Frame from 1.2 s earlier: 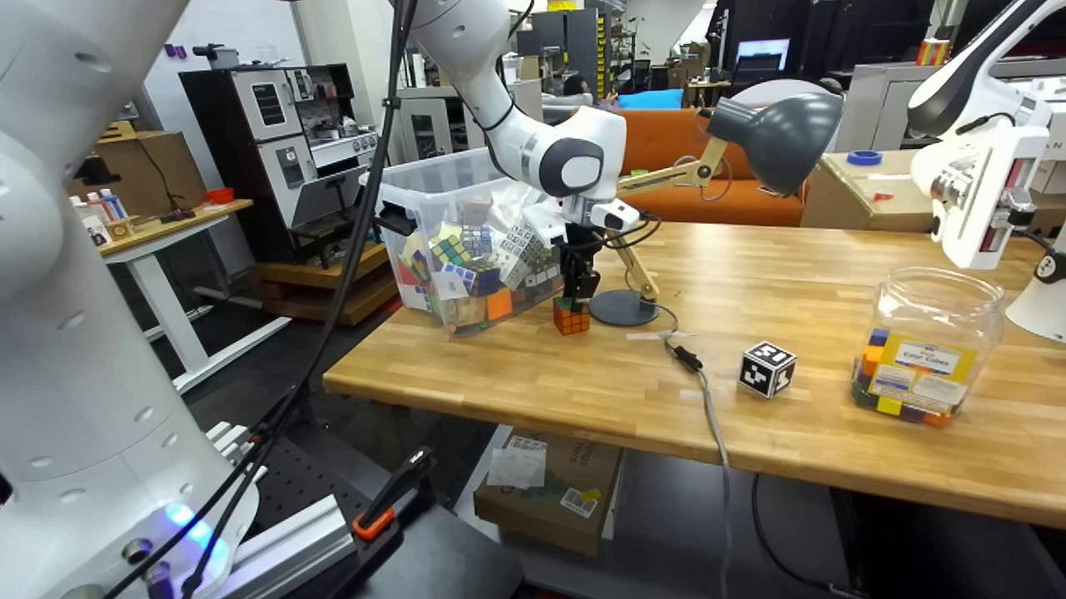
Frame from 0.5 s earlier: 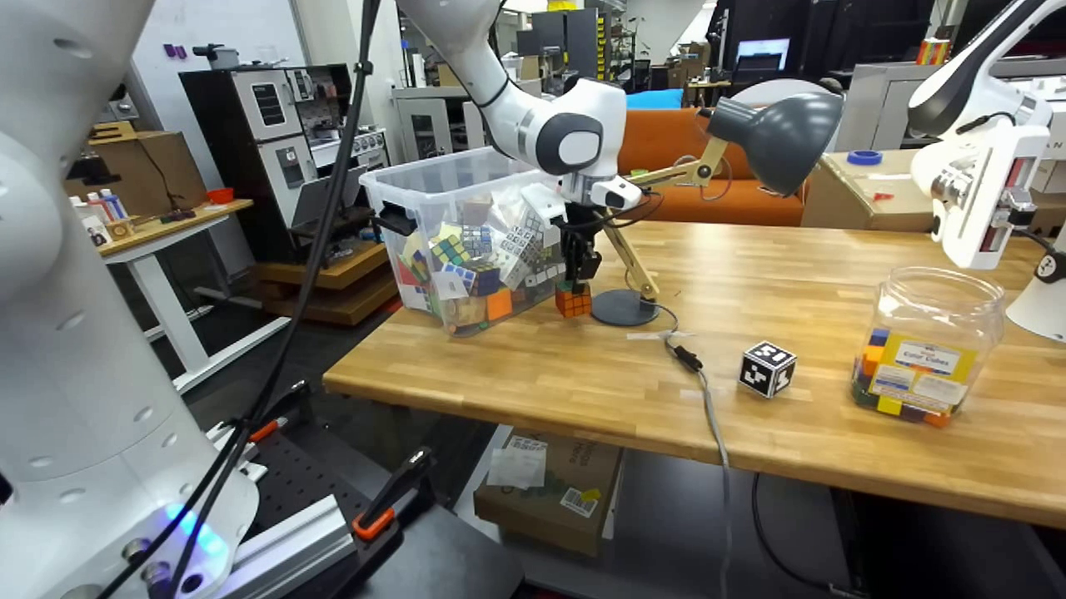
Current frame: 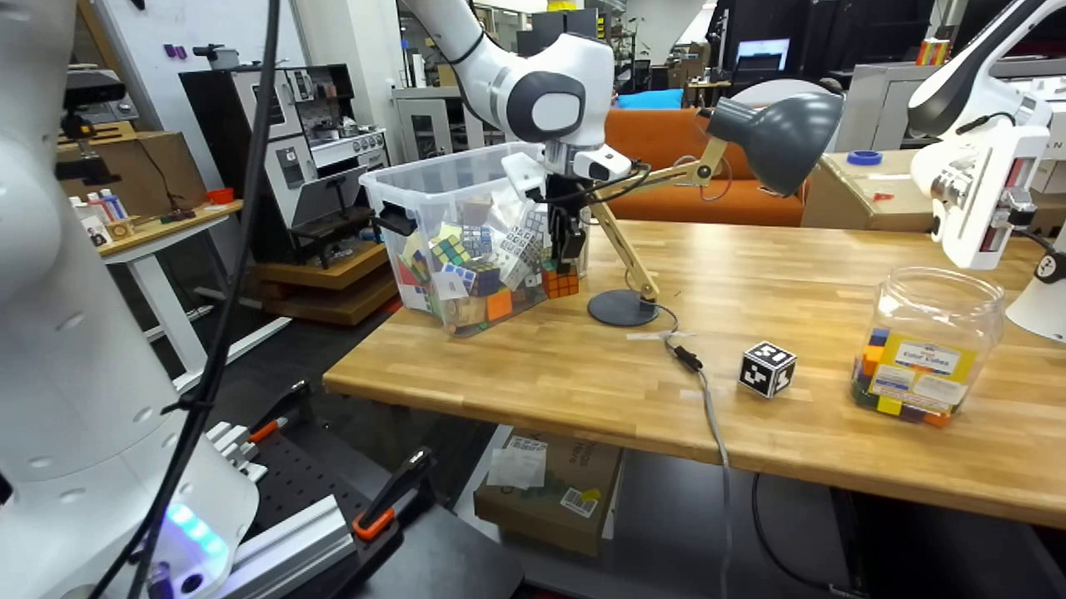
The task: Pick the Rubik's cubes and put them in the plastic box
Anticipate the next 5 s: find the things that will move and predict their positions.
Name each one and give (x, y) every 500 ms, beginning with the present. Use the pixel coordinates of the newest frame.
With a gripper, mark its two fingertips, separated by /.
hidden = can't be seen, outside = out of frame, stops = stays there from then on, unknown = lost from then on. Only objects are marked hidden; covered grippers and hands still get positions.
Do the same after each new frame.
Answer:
Rubik's cube with orange face: (560, 280) (552, 222) (566, 152) (534, 134) (496, 131) (493, 169) (502, 198) (500, 213) (498, 223) stops
gripper: (564, 272)/(558, 262) (554, 214)/(548, 203) (564, 137)/(556, 126) (542, 122)/(532, 113) (495, 120)/(483, 113) (494, 162)/(482, 157) (507, 193)/(494, 188) (503, 223)/(491, 218) (509, 227)/(489, 219) (514, 221)/(484, 210) (514, 178)/(484, 166)

